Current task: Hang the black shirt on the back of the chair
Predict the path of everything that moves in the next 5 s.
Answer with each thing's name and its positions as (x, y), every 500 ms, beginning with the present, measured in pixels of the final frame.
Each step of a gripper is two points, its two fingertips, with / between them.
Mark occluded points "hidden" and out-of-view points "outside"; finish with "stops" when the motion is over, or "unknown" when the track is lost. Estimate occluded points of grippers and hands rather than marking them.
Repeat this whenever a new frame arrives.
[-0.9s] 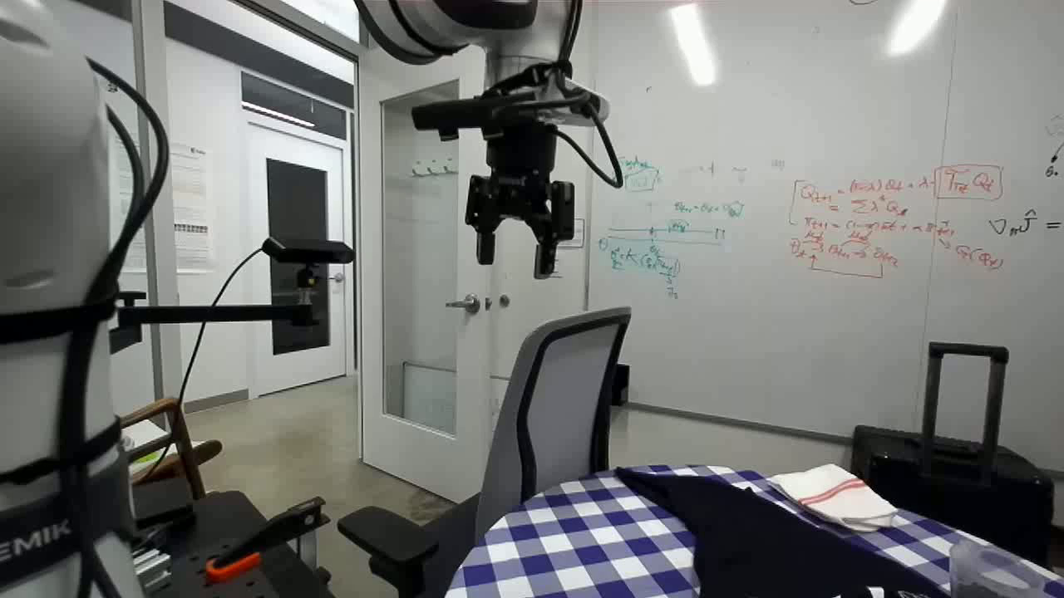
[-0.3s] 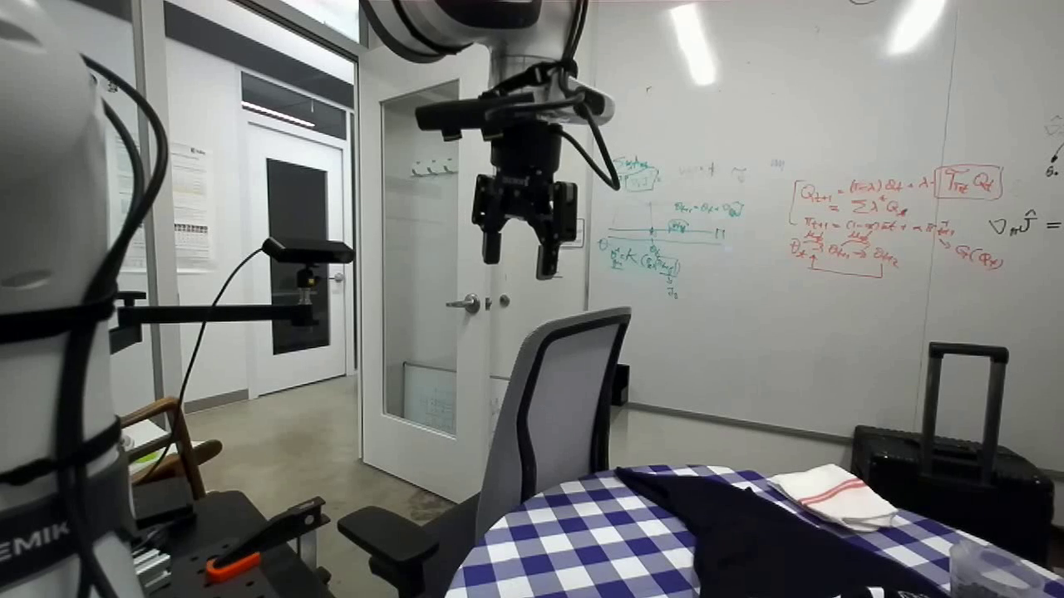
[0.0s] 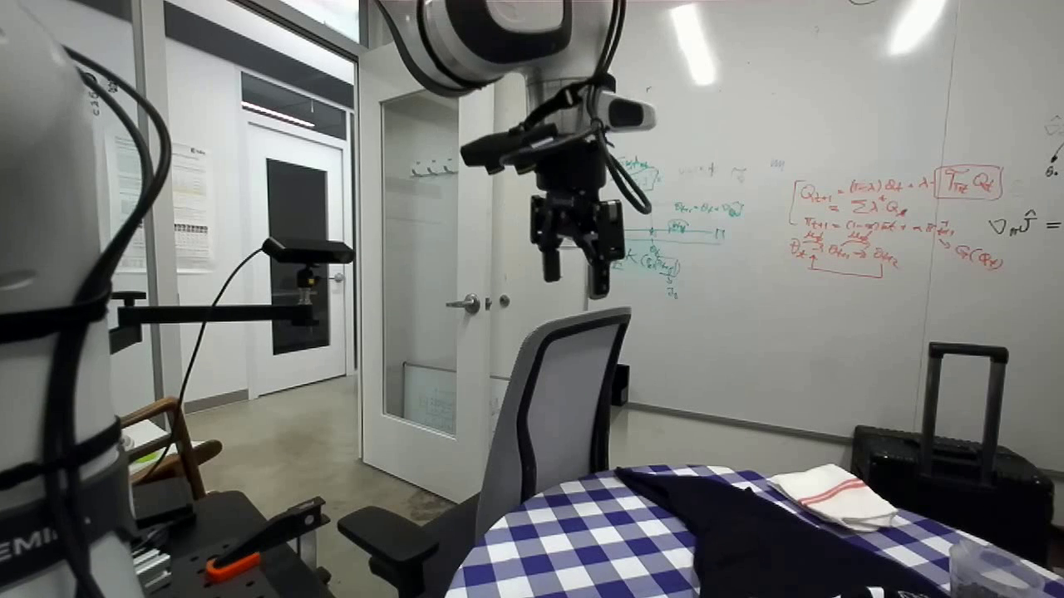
gripper: (597, 297)/(554, 282) (683, 382)/(647, 359) (705, 471)/(694, 431) (689, 476)/(689, 436) (698, 510)/(728, 476) outside/(782, 587) outside outside outside outside outside

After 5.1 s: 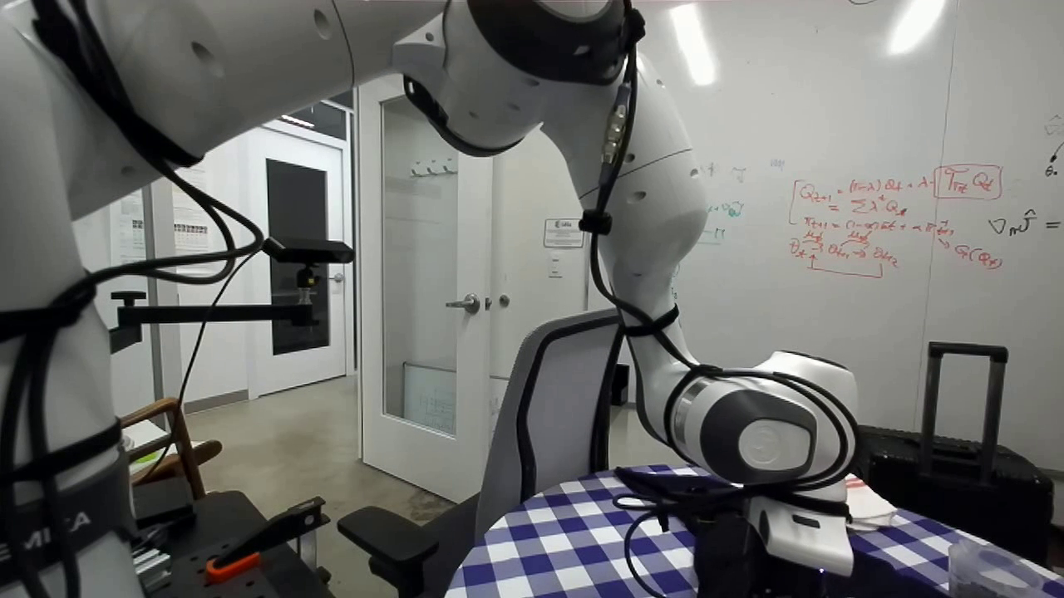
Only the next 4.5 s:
black shirt: (785, 551) (785, 551) (790, 539) (767, 477) (739, 413) (686, 362) (613, 321) (599, 338) (601, 352) (604, 366)
gripper: outside outside (815, 517)/(818, 515) (784, 365)/(786, 364) (760, 253)/(762, 252) (683, 203)/(684, 202) (581, 182)/(582, 181) (498, 261)/(501, 260) (516, 294)/(515, 294) (585, 261)/(570, 267)

